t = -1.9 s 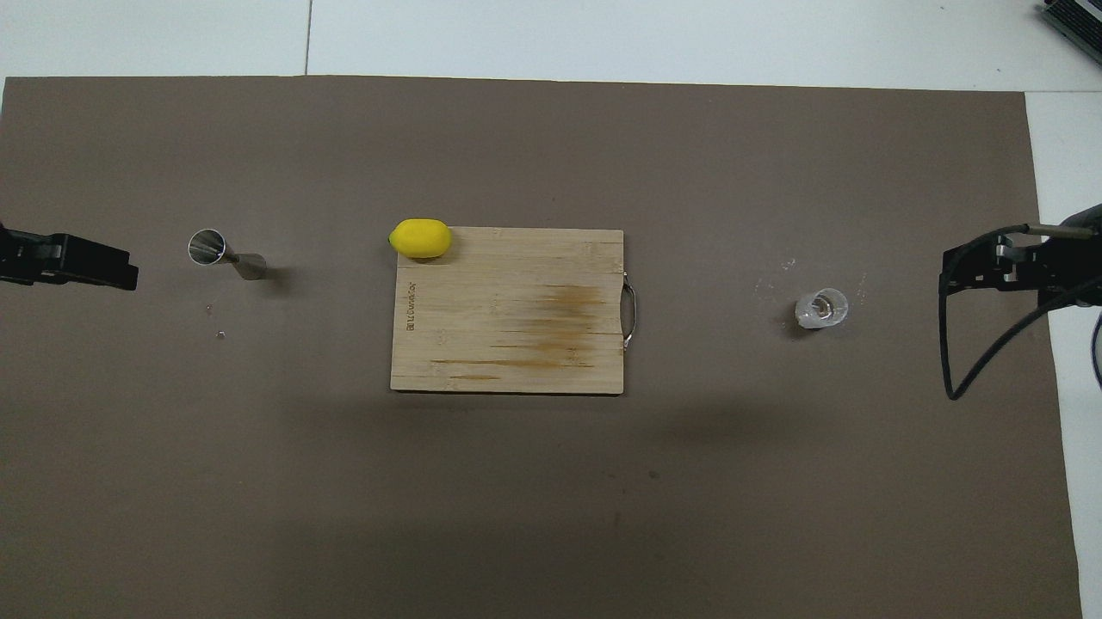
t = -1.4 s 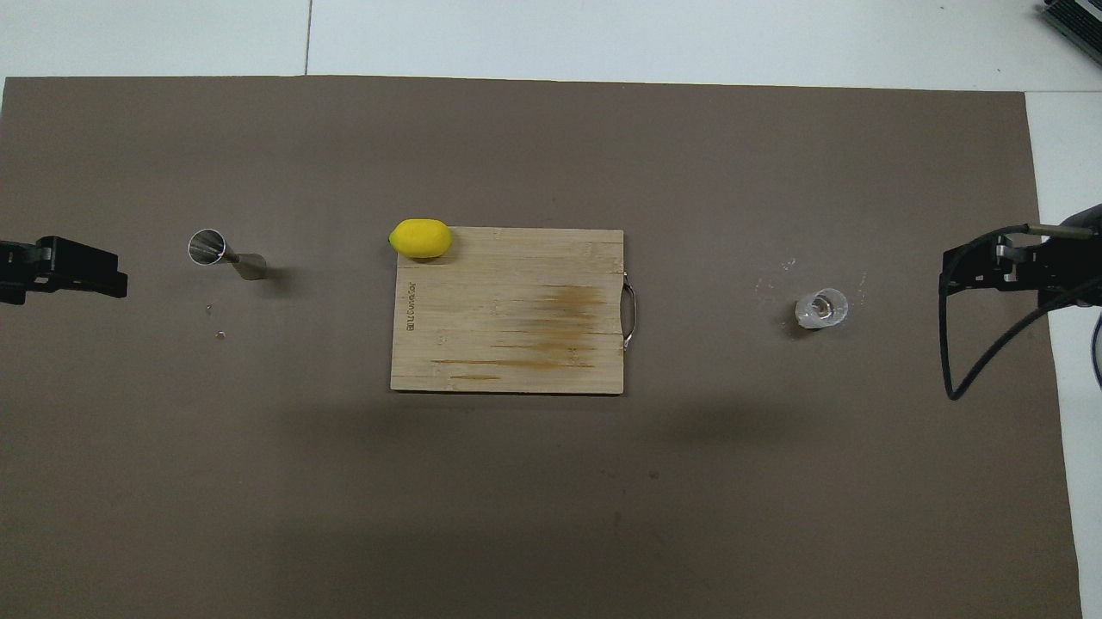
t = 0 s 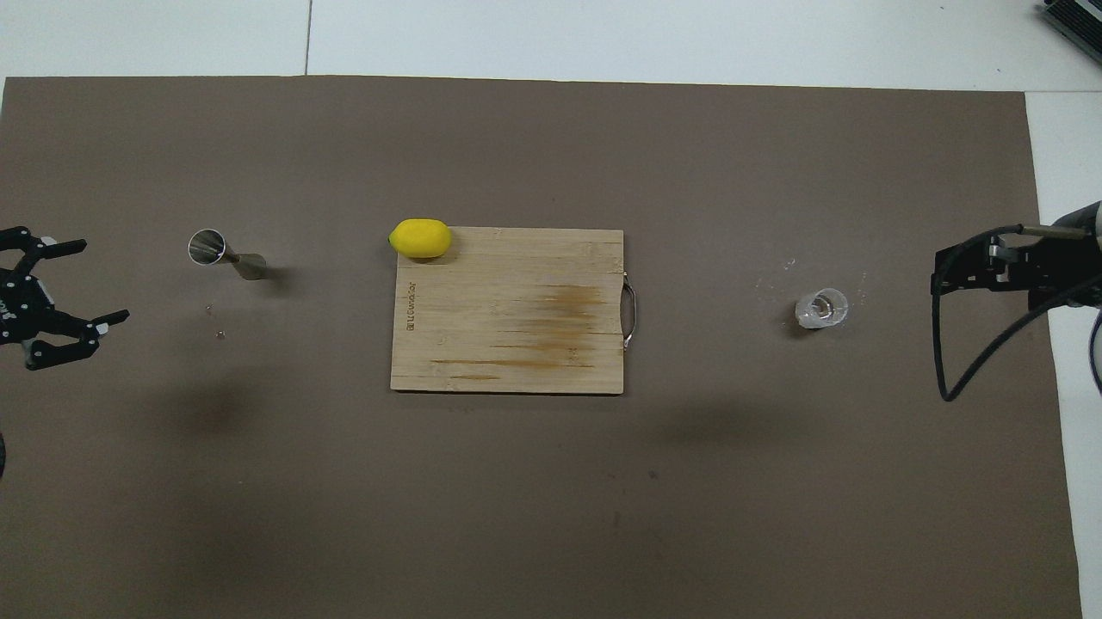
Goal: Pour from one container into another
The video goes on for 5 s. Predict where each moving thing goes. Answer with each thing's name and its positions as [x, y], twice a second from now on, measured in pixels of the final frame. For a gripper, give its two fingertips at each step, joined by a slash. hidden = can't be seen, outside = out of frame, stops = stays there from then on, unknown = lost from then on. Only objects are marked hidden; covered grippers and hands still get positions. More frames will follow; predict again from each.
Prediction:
robot's left gripper: [78, 246]/[119, 310] [118, 265]/[177, 302] [151, 263]/[210, 294] [159, 253]/[218, 288] [160, 242]/[218, 272] [162, 236]/[219, 266] [170, 230]/[227, 259] [172, 226]/[225, 251] [184, 223]/[233, 247] stops

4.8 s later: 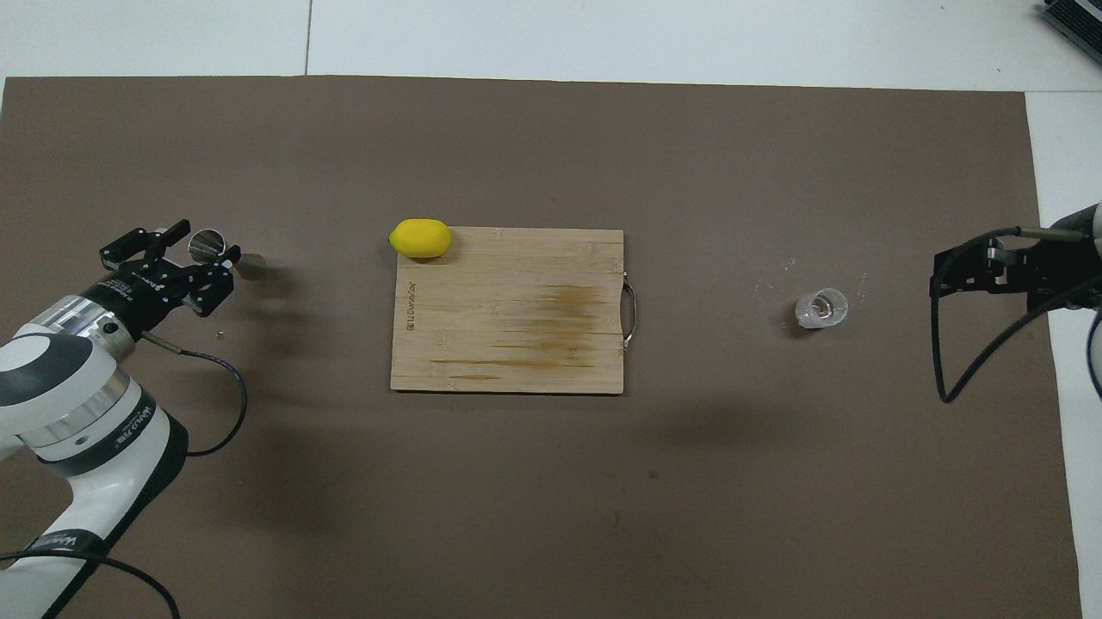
metal jigger: [226, 254] [226, 254] [224, 253] [256, 239] [289, 225] [331, 213] [433, 208] [519, 213] [547, 234] [564, 247] [568, 257]
robot's left gripper: [185, 223]/[232, 246] [186, 226]/[233, 250] [194, 228]/[228, 245] [193, 229]/[226, 244] [217, 201]/[251, 220] [311, 177]/[343, 201] [416, 175]/[445, 206] [510, 177]/[535, 208] [544, 213]/[568, 240] [559, 220]/[583, 247] [565, 230]/[589, 256]
robot's right gripper: [1028, 300]/[939, 286] [1028, 301]/[939, 286] [1028, 301]/[939, 286] [1029, 301]/[939, 286] [1029, 301]/[939, 286] [1034, 300]/[945, 285] [1052, 302]/[965, 285] [1046, 316]/[967, 266] [988, 334]/[950, 260] [925, 328]/[906, 260] [900, 319]/[891, 257]

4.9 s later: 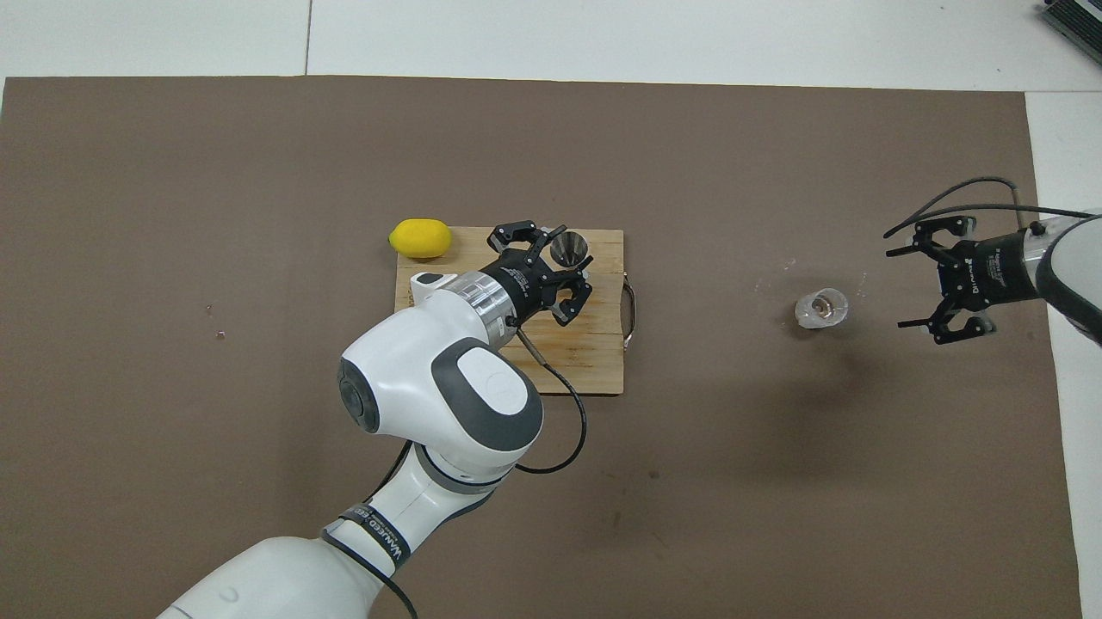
small clear glass: [821, 309] [821, 309] [821, 309] [821, 309] [821, 309] [821, 309] [821, 309] [821, 309] [824, 305] [805, 285] [762, 260]
robot's left gripper: [564, 228]/[588, 255] [565, 234]/[589, 260] [567, 239]/[591, 264] [554, 233]/[597, 278] [574, 238]/[621, 287] [552, 192]/[598, 249] [497, 166]/[517, 237] [406, 148]/[397, 221] [304, 167]/[256, 214] [247, 209]/[173, 216] [181, 240]/[96, 240]
robot's right gripper: [901, 319]/[891, 256] [871, 328]/[863, 269] [847, 335]/[838, 279] [834, 338]/[825, 281] [829, 334]/[823, 277] [828, 334]/[822, 277] [814, 335]/[808, 280] [809, 330]/[805, 288] [808, 323]/[805, 293] [805, 307]/[802, 275] [751, 279]/[749, 245]

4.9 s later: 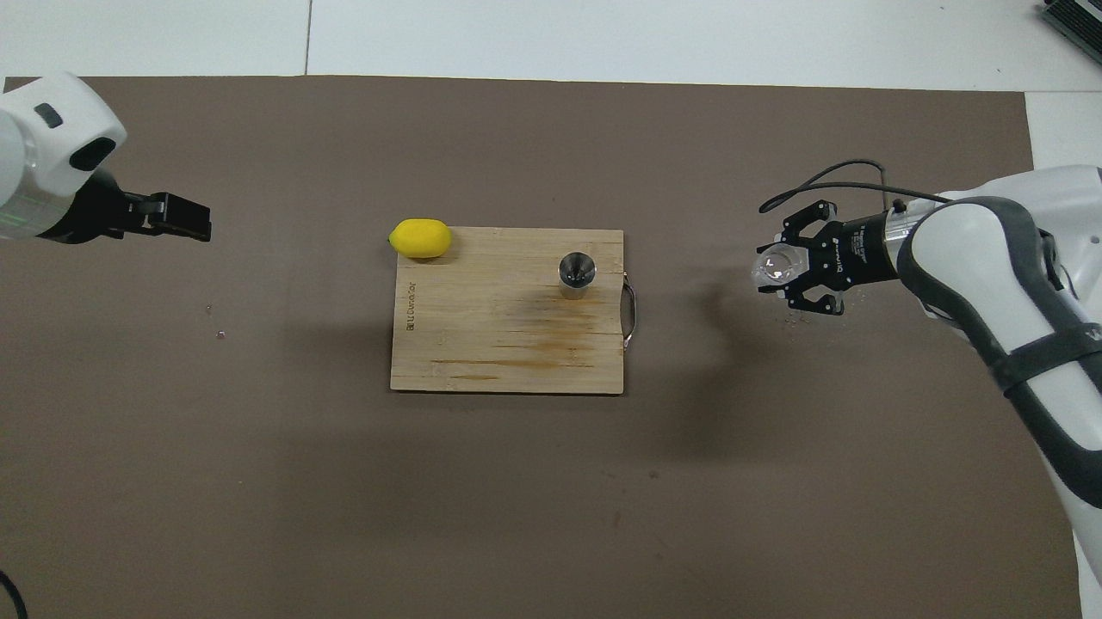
small clear glass: [780, 265] [717, 248] [663, 236] [633, 240] [611, 249] [604, 263] hidden hidden hidden hidden [615, 260]
robot's left gripper: [203, 230]/[122, 228] [159, 258]/[69, 261] [135, 292]/[41, 295] [156, 313]/[63, 315] [164, 310]/[71, 310] [157, 309]/[63, 309] [151, 309]/[56, 310] [139, 310]/[44, 313] stops
robot's right gripper: [766, 287]/[765, 254] [712, 267]/[710, 232] [658, 260]/[656, 224] [639, 255]/[635, 218] [622, 268]/[614, 233] [624, 271]/[614, 237] [626, 270]/[613, 236] [623, 272]/[609, 239] [625, 278]/[610, 245] [623, 276]/[609, 243] [627, 267]/[616, 232]

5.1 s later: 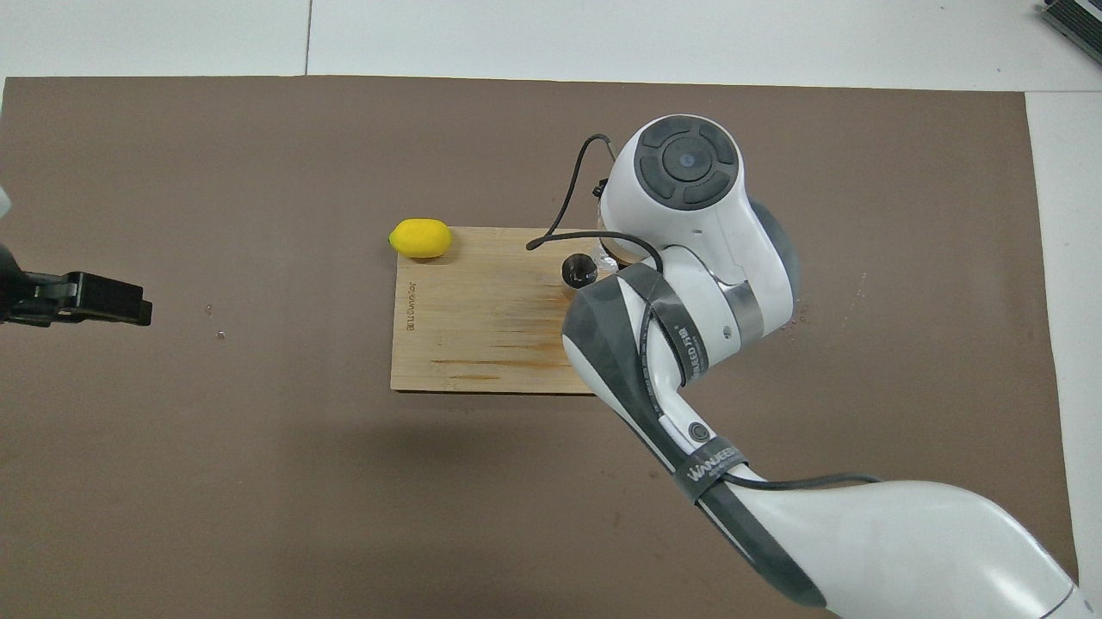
small clear glass: [615, 260] [645, 228] [704, 239] [762, 271] [801, 293] [816, 298] [851, 301] stops
robot's right gripper: [636, 261]/[627, 226] [659, 249]/[655, 214] [699, 261]/[696, 228] [747, 289]/[744, 257] [786, 309]/[782, 277] [807, 315]/[804, 284] [836, 317]/[834, 286] [873, 319]/[867, 259] [874, 323]/[833, 274] [903, 313]/[837, 285] [1032, 280]/[945, 254]

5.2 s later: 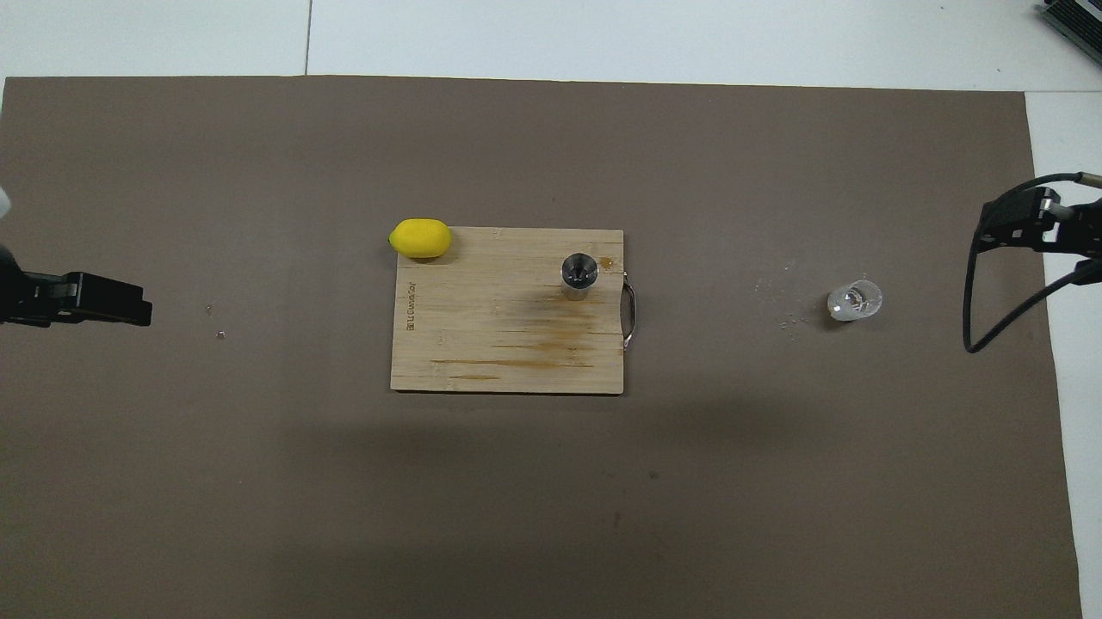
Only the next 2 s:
robot's right gripper: [1073, 271]/[980, 242] [1063, 292]/[969, 266] [1048, 306]/[956, 283] stops

